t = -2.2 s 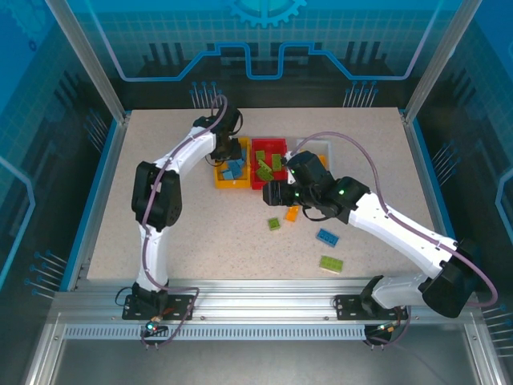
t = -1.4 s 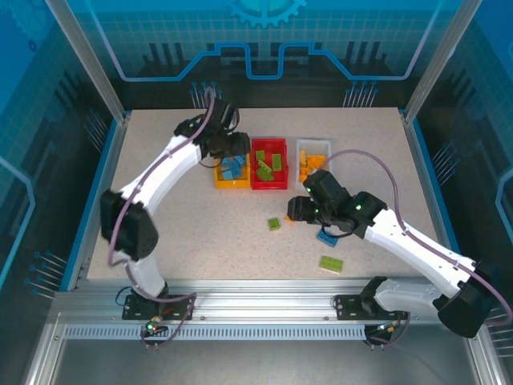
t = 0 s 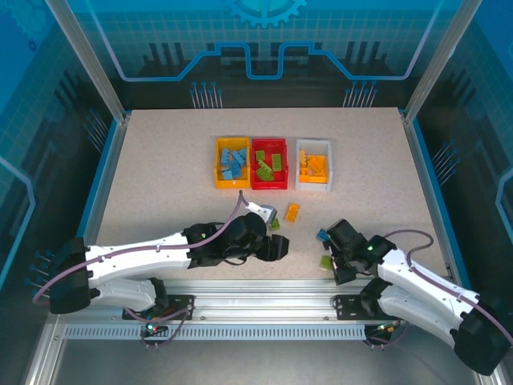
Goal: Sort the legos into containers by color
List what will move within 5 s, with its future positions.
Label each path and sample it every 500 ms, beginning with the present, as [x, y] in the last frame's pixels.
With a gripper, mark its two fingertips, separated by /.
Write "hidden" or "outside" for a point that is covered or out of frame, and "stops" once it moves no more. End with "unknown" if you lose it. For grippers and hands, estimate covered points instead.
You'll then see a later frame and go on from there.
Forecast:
long green lego brick: [331, 264] [330, 263] [319, 231] [292, 194] [270, 164] stops
robot's left gripper: [270, 240]/[286, 245] [271, 239]/[288, 244] [242, 208]/[261, 208] [233, 196]/[251, 193] [235, 198]/[253, 194] [235, 206]/[252, 203] [241, 215]/[259, 213] [255, 225]/[274, 224] [265, 225]/[284, 226] [265, 224]/[279, 225] [264, 204]/[271, 204]
robot's right gripper: [328, 250]/[335, 273] [330, 257]/[333, 270] [319, 219]/[323, 227] [264, 159]/[272, 160] [263, 158]/[274, 160] [259, 150]/[273, 151] [293, 162]/[310, 163] [313, 207]/[330, 208] [304, 219]/[324, 219] stops

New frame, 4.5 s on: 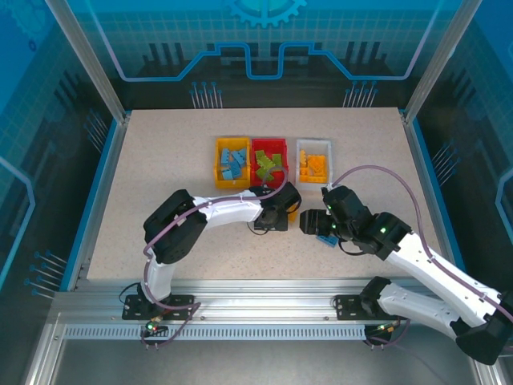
orange lego brick: [293, 213] [293, 213] [293, 213] hidden [293, 213] [293, 213] [305, 160] [313, 172] stops
robot's left gripper: [265, 224]/[279, 225] [264, 206]/[271, 206] [266, 152]/[273, 151] [266, 156]/[280, 155] [257, 170]/[276, 170] [260, 236]/[277, 240] [264, 235]/[281, 239] [278, 236]/[296, 240] [308, 242]/[328, 238] [315, 255]/[331, 241] [321, 247]/[332, 230]
robot's right gripper: [304, 219]/[324, 219] [302, 215]/[322, 216] [291, 203]/[310, 204] [290, 206]/[310, 209] [284, 214]/[304, 218] [288, 211]/[295, 213] [309, 176]/[316, 178] [305, 173]/[319, 175] [321, 157]/[343, 161] [351, 173]/[376, 178] [354, 188]/[378, 193]

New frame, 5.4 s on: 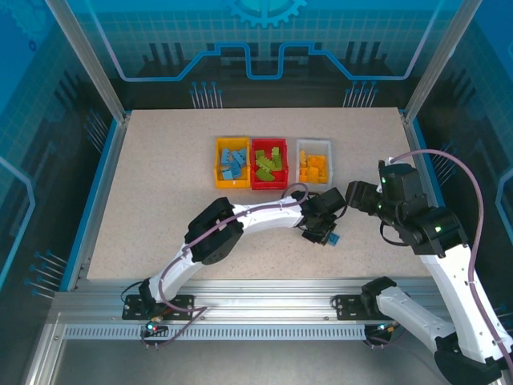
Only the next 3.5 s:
blue lego brick: [328, 237] [270, 190] [233, 166] [235, 169] stops
robot's left gripper: [324, 239]/[328, 234] [267, 192]/[271, 187] [229, 163]/[234, 161] [223, 168]/[239, 161] [186, 178]/[211, 167] [141, 207]/[173, 200] [156, 197]/[184, 194] [161, 180]/[188, 178]
robot's right gripper: [354, 189]/[377, 195] [309, 197]/[327, 196] [283, 193]/[301, 189] [281, 191]/[300, 187] [303, 187]/[333, 183] [354, 202]/[385, 207] [343, 192]/[372, 193] [338, 178]/[365, 178]

